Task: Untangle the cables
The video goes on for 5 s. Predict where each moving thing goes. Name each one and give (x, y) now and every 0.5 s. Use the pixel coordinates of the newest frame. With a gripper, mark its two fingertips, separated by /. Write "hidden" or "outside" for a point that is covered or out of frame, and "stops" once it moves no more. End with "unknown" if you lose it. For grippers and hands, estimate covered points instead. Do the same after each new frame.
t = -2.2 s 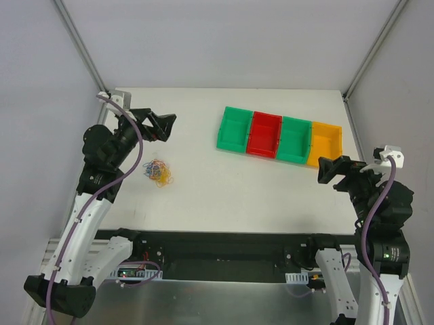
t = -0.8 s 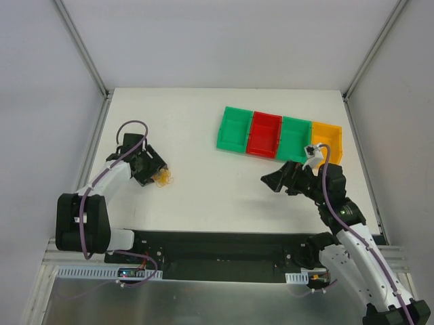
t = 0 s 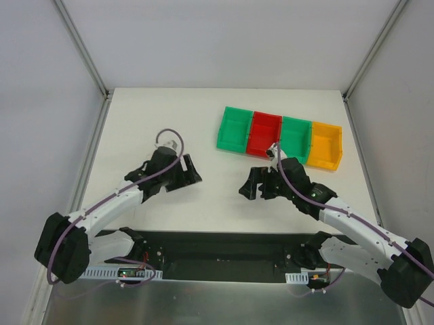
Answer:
tangled cable bundle: hidden (164, 172) (184, 184) (198, 196) (198, 196) (198, 199) (198, 199) (197, 193) (192, 193) (186, 194) (185, 193)
yellow cable: hidden (170, 176) (190, 188) (202, 201) (202, 201) (203, 203) (208, 202) (210, 193) (205, 193) (202, 194) (201, 195)
yellow cable: hidden (168, 175) (189, 187) (201, 199) (201, 199) (201, 201) (204, 201) (205, 193) (200, 192) (195, 192) (194, 192)
robot's left gripper: (183, 183)/(200, 178) (147, 172)/(159, 160) (184, 188)/(186, 187) (192, 182)/(205, 179) (196, 187)/(209, 186) (193, 191)/(210, 193) (192, 196)/(207, 199) (188, 191)/(202, 193) (183, 190)/(201, 192) (177, 187)/(196, 188) (175, 191)/(195, 191)
robot's right gripper: (240, 191)/(259, 188) (244, 185)/(263, 182) (246, 187)/(264, 184) (221, 212)/(238, 206) (207, 211)/(218, 209) (211, 209)/(211, 209) (229, 195)/(229, 195) (286, 152)/(286, 152) (262, 169)/(267, 166) (219, 194)/(237, 186) (208, 187)/(220, 187)

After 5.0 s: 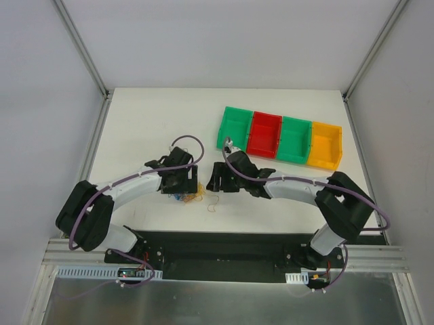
tangled cable bundle: (185, 193) (182, 193) (178, 192) (174, 191) stops
yellow cable: (201, 195) (207, 196) (255, 190) (312, 205) (337, 202) (309, 197) (275, 198) (269, 197) (267, 190) (282, 157) (313, 138)
yellow cable: (194, 192) (191, 193) (187, 189) (183, 187) (180, 185) stops
robot's left gripper: (175, 191)/(195, 192) (170, 191)/(189, 191) (162, 190)/(181, 187) (159, 190)/(177, 187) (154, 186)/(174, 182) (165, 142)/(189, 141) (188, 139)/(207, 140) (186, 140)/(206, 142) (190, 143)/(209, 145) stops
robot's right gripper: (207, 188)/(219, 188) (223, 188)/(223, 188) (303, 160)/(303, 160) (366, 161)/(366, 161) (392, 163)/(392, 163) (307, 158)/(307, 158) (278, 141)/(278, 141) (269, 165)/(269, 165) (272, 162)/(272, 162) (291, 118)/(291, 118) (343, 88)/(343, 88)

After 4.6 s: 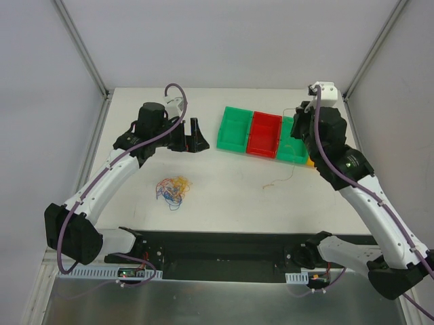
yellow cable: (288, 148) (321, 134) (337, 137) (322, 150) (320, 153) (327, 137) (323, 125) (319, 122) (317, 129) (320, 139) (321, 144)
robot's right gripper: (297, 115)/(297, 115) (365, 77)/(365, 77) (371, 69)/(371, 69) (335, 120)/(335, 120) (328, 135)/(328, 135) (342, 96)/(342, 96) (326, 101)/(326, 101) (323, 86)/(323, 86) (326, 120)/(326, 120) (334, 134)/(334, 134) (330, 146)/(330, 146)

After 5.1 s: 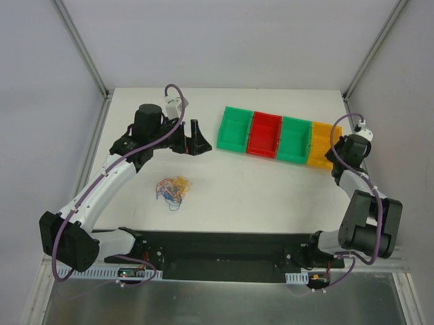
yellow cable: (321, 145) (320, 149) (318, 154) (318, 149) (320, 144) (323, 149) stops
robot's right gripper: (331, 149)/(331, 149) (327, 157)/(327, 157) (324, 162)/(324, 162) (328, 148)/(328, 148) (329, 140)/(329, 140) (336, 148)/(336, 148) (339, 146)/(339, 146) (325, 147)/(325, 147) (323, 143)/(326, 145) (321, 146)/(335, 152) (314, 137)/(328, 143)

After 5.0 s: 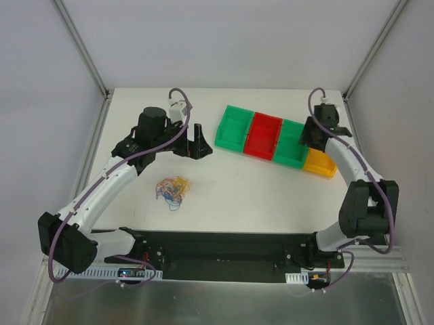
tangled cable bundle: (172, 191) (172, 191) (172, 191) (172, 193) (171, 195) (172, 196) (173, 196) (182, 190) stops
yellow cable: (180, 184) (180, 184) (180, 184) (181, 186) (182, 186) (197, 181) (220, 174) (217, 177) (214, 180) (212, 186) (212, 185)
robot's left gripper: (193, 144)/(212, 150) (183, 148)/(203, 149) (162, 184)/(180, 177) (163, 190)/(179, 183) (164, 196)/(177, 190) (163, 195)/(177, 189) (161, 194)/(176, 188) (159, 175)/(177, 169) (199, 171)/(214, 171) (207, 184)/(221, 183) (209, 191)/(221, 190)
robot's right gripper: (304, 142)/(319, 146) (224, 162)/(234, 160) (186, 173)/(192, 168) (184, 184)/(188, 182) (188, 185)/(188, 185) (217, 168)/(217, 168) (273, 157)/(273, 157) (258, 166)/(258, 166) (241, 179)/(245, 179) (232, 177)/(242, 177) (228, 182)/(236, 181)

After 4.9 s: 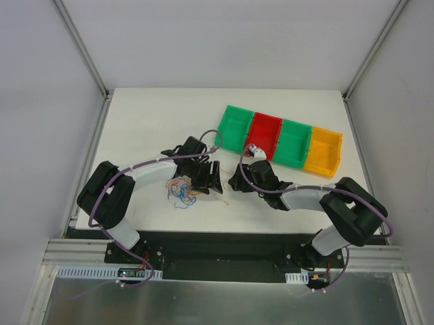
tangled cable bundle: (183, 190) (183, 190) (182, 187) (178, 178) (216, 176) (218, 172) (160, 171) (182, 181) (203, 174) (197, 170) (197, 171)
yellow cable: (212, 186) (210, 182) (205, 178) (192, 168) (217, 162) (214, 160) (172, 155) (185, 151) (196, 138) (192, 128) (190, 115)
robot's left gripper: (210, 192)/(222, 191) (209, 185)/(218, 185) (191, 158)/(191, 158) (141, 145)/(142, 145) (109, 145)/(110, 145) (81, 144)/(83, 144) (89, 95)/(90, 95) (164, 84)/(165, 84) (173, 85)/(173, 85) (174, 78)/(175, 78) (165, 50)/(166, 50)
robot's right gripper: (229, 181)/(238, 181) (228, 182)/(232, 182) (231, 180)/(231, 180) (248, 177)/(248, 177) (312, 161)/(312, 161) (340, 159)/(340, 159) (273, 178)/(273, 178) (228, 174)/(242, 167) (195, 162)/(207, 153) (193, 162)/(197, 160) (198, 170)/(205, 166)

